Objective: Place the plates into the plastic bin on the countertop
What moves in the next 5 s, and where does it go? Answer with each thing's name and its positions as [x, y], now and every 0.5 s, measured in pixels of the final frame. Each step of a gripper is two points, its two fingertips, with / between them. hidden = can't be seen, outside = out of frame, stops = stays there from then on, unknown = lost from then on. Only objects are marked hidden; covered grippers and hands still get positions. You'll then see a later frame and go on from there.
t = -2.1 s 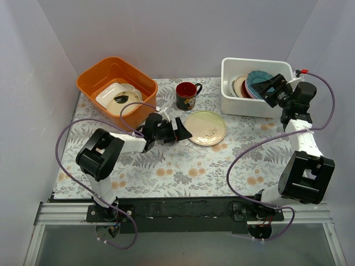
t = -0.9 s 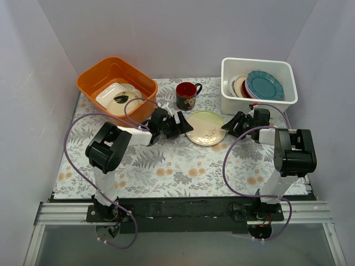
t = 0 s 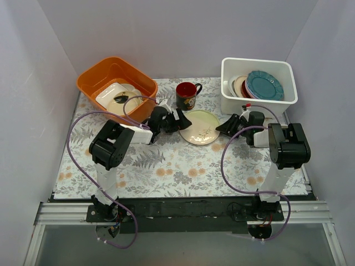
cream and green plate: [200, 127] [197, 129] [202, 128] [202, 128] [202, 130] [201, 134] [203, 136] [206, 130] [208, 120] [209, 110] [221, 93]
robot's left gripper: [179, 127]/[191, 124] [176, 125]/[189, 123] [183, 130]/[195, 129] [184, 131]/[195, 130] [183, 133]/[195, 132] [179, 138]/[193, 137] [175, 134]/[190, 133] [173, 131]/[188, 130] stops
robot's right gripper: [216, 128]/[219, 130] [208, 134]/[211, 136] [207, 130]/[208, 132] [208, 131]/[209, 132] [207, 132]/[208, 133] [208, 136]/[209, 137] [211, 138]/[212, 139] [213, 134]/[214, 134] [216, 128]/[217, 129] [216, 113]/[217, 114] [226, 97]/[227, 98]

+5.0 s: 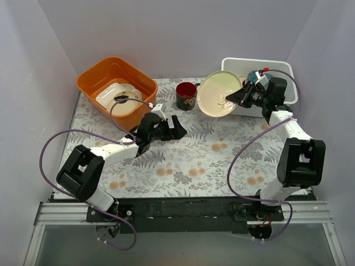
cream and green plate: [220, 94] [236, 84] [246, 79] [251, 80] [254, 79] [256, 77] [255, 81] [255, 88] stops
white plastic bin: [258, 88] [258, 88] [258, 88] [258, 88] [258, 88] [258, 88] [258, 88] [258, 94] stops
robot's right gripper: [226, 97]/[227, 98] [241, 88]/[242, 89] [251, 84]/[251, 85] [256, 83]/[257, 84] [259, 83]/[259, 85] [261, 81]/[261, 83] [260, 78]/[262, 87] [259, 85]/[261, 97] [257, 88]/[263, 100] [258, 94]/[271, 104] [262, 95]/[279, 102]

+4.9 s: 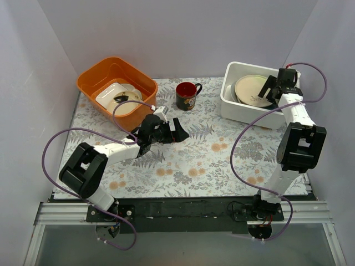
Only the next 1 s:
robot's right gripper: [263, 96]/[280, 104] [249, 87]/[267, 92] [236, 90]/[255, 93]

